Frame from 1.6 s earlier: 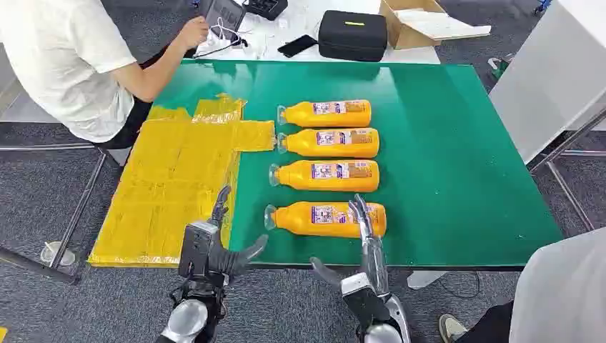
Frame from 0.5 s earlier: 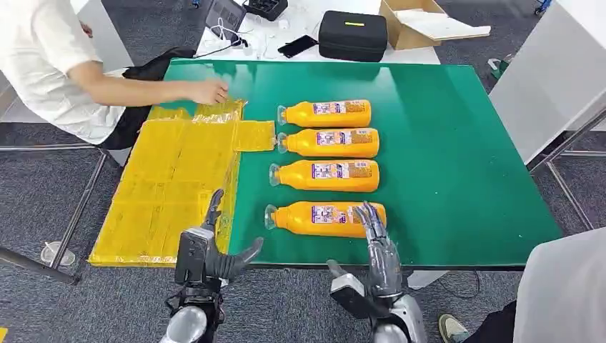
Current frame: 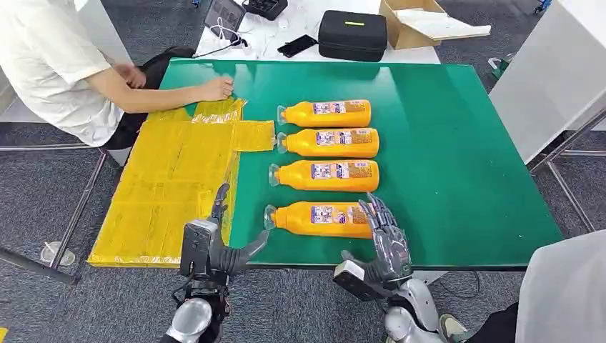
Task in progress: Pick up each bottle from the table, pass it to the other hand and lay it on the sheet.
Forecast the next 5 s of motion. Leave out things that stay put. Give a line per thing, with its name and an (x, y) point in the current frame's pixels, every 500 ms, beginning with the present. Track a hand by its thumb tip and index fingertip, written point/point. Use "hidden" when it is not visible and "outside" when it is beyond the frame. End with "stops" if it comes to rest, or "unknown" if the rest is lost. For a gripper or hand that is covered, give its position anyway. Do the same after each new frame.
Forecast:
orange detergent bottle: (327, 219) (324, 215) (322, 212) (320, 209) (321, 208) (322, 207) (324, 201) (341, 190) (293, 192) (281, 193) (269, 204)
left robot hand: (267, 232)/(227, 184) (278, 232)/(239, 183) (288, 232)/(250, 182) (294, 232)/(256, 181) (292, 232)/(254, 182) (290, 231)/(252, 183) (283, 232)/(247, 185) (277, 245)/(254, 194) (295, 253)/(277, 203) (295, 241)/(271, 202) (290, 234)/(256, 197)
right robot hand: (344, 254)/(361, 201) (337, 244)/(351, 193) (331, 234)/(342, 185) (327, 227)/(336, 182) (328, 226)/(337, 187) (328, 225)/(337, 191) (339, 229)/(344, 193) (339, 226)/(359, 187) (301, 231)/(318, 188) (293, 235)/(306, 191) (286, 247)/(293, 200)

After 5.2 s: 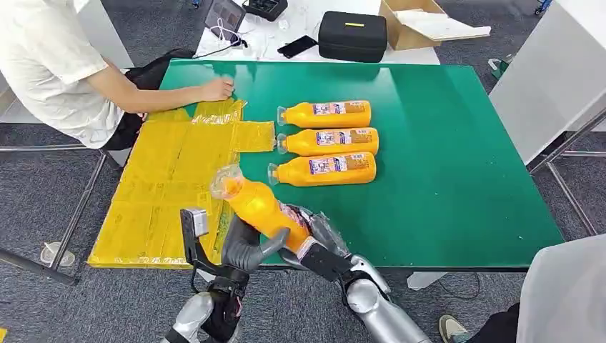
orange detergent bottle: (262, 210) (258, 216) (258, 215) (256, 216) (238, 215) (212, 208) (207, 205) (203, 204) stops
left robot hand: (287, 230)/(248, 194) (278, 215)/(245, 179) (280, 216)/(254, 186) (279, 220)/(259, 190) (263, 218)/(242, 188) (241, 211)/(219, 182) (234, 212)/(223, 182) (229, 212)/(226, 182) (226, 212)/(228, 183) (227, 210)/(231, 178) (236, 208)/(231, 171)
right robot hand: (282, 253)/(287, 206) (279, 261)/(287, 211) (280, 260)/(285, 203) (278, 257)/(285, 195) (322, 236)/(342, 182) (397, 207)/(437, 168) (405, 196)/(467, 169) (404, 190)/(479, 170) (392, 192)/(467, 171) (387, 194)/(459, 172) (374, 200)/(434, 170)
seated person's right hand: (228, 81)/(234, 85) (228, 81)/(234, 85) (228, 81)/(234, 85) (228, 81)/(234, 85) (228, 81)/(234, 85) (228, 81)/(234, 85) (228, 81)/(234, 85) (228, 81)/(234, 85) (228, 81)/(234, 86) (227, 82)/(232, 87) (242, 107)/(245, 115)

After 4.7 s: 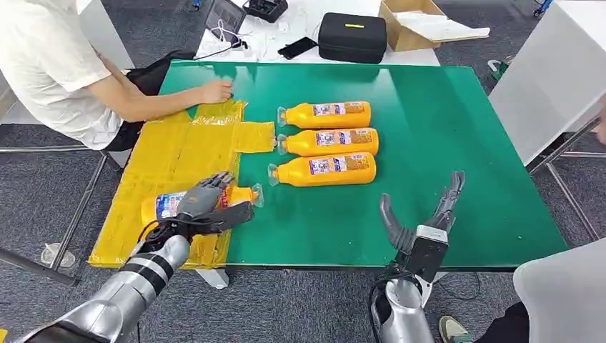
orange detergent bottle: (201, 204) (202, 205) (203, 206) (204, 207) (202, 204) (199, 187) (200, 155) (201, 123) (202, 104) stops
orange detergent bottle: (323, 170) (326, 181) (329, 193) (331, 200) (332, 198) (334, 195) (336, 192) (338, 189) (340, 184) (344, 179) (348, 174)
left robot hand: (227, 209)/(232, 176) (242, 207)/(230, 168) (256, 204)/(228, 160) (274, 211)/(233, 161) (290, 225)/(244, 169) (294, 226)/(249, 170) (297, 225)/(253, 168) (300, 224)/(257, 167) (300, 227)/(258, 170) (293, 235)/(253, 182) (287, 244)/(249, 194)
right robot hand: (385, 195)/(456, 172) (367, 202)/(420, 169) (348, 210)/(383, 165) (338, 215)/(360, 163) (340, 220)/(355, 169) (344, 222)/(352, 179) (346, 215)/(357, 177) (349, 207)/(362, 176) (351, 205)/(367, 176) (353, 209)/(372, 177) (355, 214)/(376, 178)
seated person's right hand: (226, 82)/(232, 87) (253, 123)/(254, 133) (279, 164)/(276, 180) (293, 186)/(288, 205) (263, 185)/(264, 203) (222, 171)/(226, 188) (217, 128)/(224, 141) (213, 85)/(221, 94) (208, 60)/(217, 66) (203, 61)/(209, 67) (197, 61)/(202, 67)
seated person's left hand: outside outside outside (170, 89)/(178, 89) (169, 92)/(177, 91) (166, 94)/(172, 96) (161, 99)/(162, 105) (155, 104)/(153, 115) (151, 107)/(146, 120) stops

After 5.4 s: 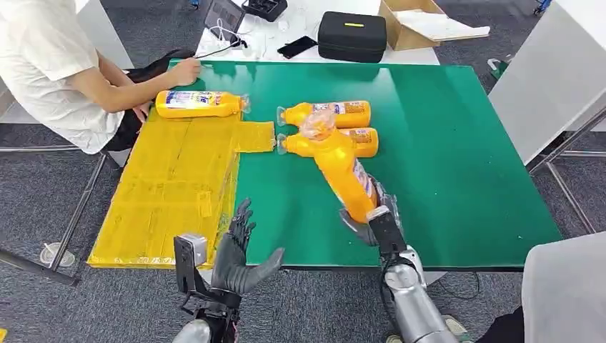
orange detergent bottle: (343, 168) (276, 203) (250, 215) (251, 212) (252, 211) (251, 211) (207, 201) (201, 196) (230, 208) (218, 189) (216, 191)
left robot hand: (282, 249)/(249, 200) (283, 235)/(244, 194) (281, 223)/(240, 167) (281, 223)/(254, 179) (280, 224)/(261, 185) (279, 226)/(262, 188) (245, 211)/(210, 181) (233, 205)/(194, 174) (239, 230)/(236, 182) (232, 200)/(232, 165) (230, 197)/(226, 161)
right robot hand: (342, 212)/(369, 176) (296, 243)/(312, 199) (278, 249)/(283, 199) (276, 253)/(286, 202) (274, 257)/(284, 199) (274, 261)/(279, 192) (414, 223)/(461, 179) (453, 234)/(540, 178) (453, 227)/(533, 173) (454, 205)/(496, 168) (411, 191)/(478, 168)
seated person's right hand: (195, 62)/(200, 67) (196, 62)/(201, 67) (196, 62)/(201, 67) (196, 62)/(201, 67) (196, 62)/(201, 67) (196, 62)/(201, 67) (196, 62)/(201, 67) (196, 62)/(201, 67) (196, 62)/(201, 67) (190, 59)/(195, 64) (171, 38)/(177, 45)
operator's hand with red bracelet: outside outside outside outside outside outside outside (600, 116)/(588, 125) (576, 74)/(553, 93) (535, 88)/(517, 105) (517, 100)/(501, 118)

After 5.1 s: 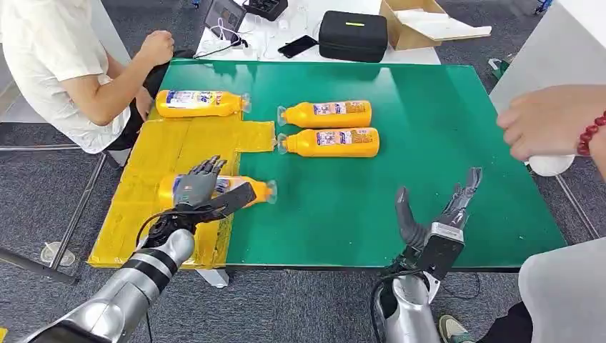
orange detergent bottle: (216, 191) (228, 189) (228, 189) (228, 189) (230, 189) (217, 164) (203, 139) (198, 129) stops
orange detergent bottle: (329, 142) (329, 142) (332, 143) (353, 190) (356, 204) (354, 203) (351, 201) (350, 199) (353, 194) (350, 191) (334, 191)
left robot hand: (230, 196)/(225, 160) (227, 197)/(223, 166) (231, 195)/(228, 157) (260, 205)/(234, 148) (267, 223)/(213, 164) (271, 221)/(217, 162) (276, 220)/(222, 160) (277, 219)/(224, 159) (280, 218)/(227, 158) (281, 216)/(228, 158) (286, 221)/(238, 166)
right robot hand: (402, 189)/(474, 169) (395, 190)/(470, 171) (396, 193)/(469, 173) (383, 210)/(454, 176) (363, 230)/(382, 175) (358, 225)/(376, 175) (354, 219)/(371, 175) (354, 214)/(371, 175) (359, 209)/(375, 181) (364, 213)/(374, 185) (348, 220)/(358, 187)
seated person's right hand: (168, 34)/(173, 41) (203, 33)/(209, 43) (295, 139)/(290, 154) (312, 173)/(307, 190) (312, 183)/(306, 205) (279, 156)/(273, 174) (246, 129)/(241, 144) (193, 74)/(196, 82) (187, 70)/(192, 75) stops
operator's hand with red bracelet: (513, 102)/(498, 120) (545, 81)/(528, 99) outside outside outside outside outside outside outside outside outside

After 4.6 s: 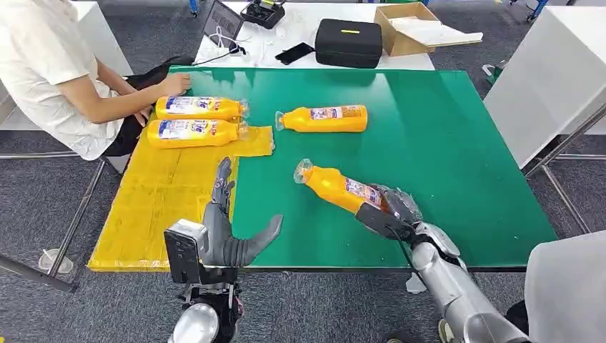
orange detergent bottle: (348, 190) (330, 191) (311, 192) (295, 193) (287, 198) (278, 202) (283, 205) (277, 202) (254, 189) (215, 187) (193, 193)
left robot hand: (281, 216)/(228, 158) (288, 223)/(241, 167) (294, 230)/(253, 177) (299, 233)/(262, 184) (296, 221)/(257, 184) (294, 208)/(252, 184) (299, 211)/(258, 186) (296, 209)/(257, 180) (277, 199)/(245, 162) (240, 203)/(220, 158) (220, 207)/(212, 164)
right robot hand: (365, 214)/(373, 186) (343, 221)/(354, 187) (322, 228)/(335, 188) (303, 235)/(318, 190) (296, 241)/(311, 196) (289, 246)/(305, 203) (292, 249)/(307, 203) (297, 246)/(312, 198) (307, 232)/(320, 183) (348, 222)/(364, 173) (377, 220)/(395, 172)

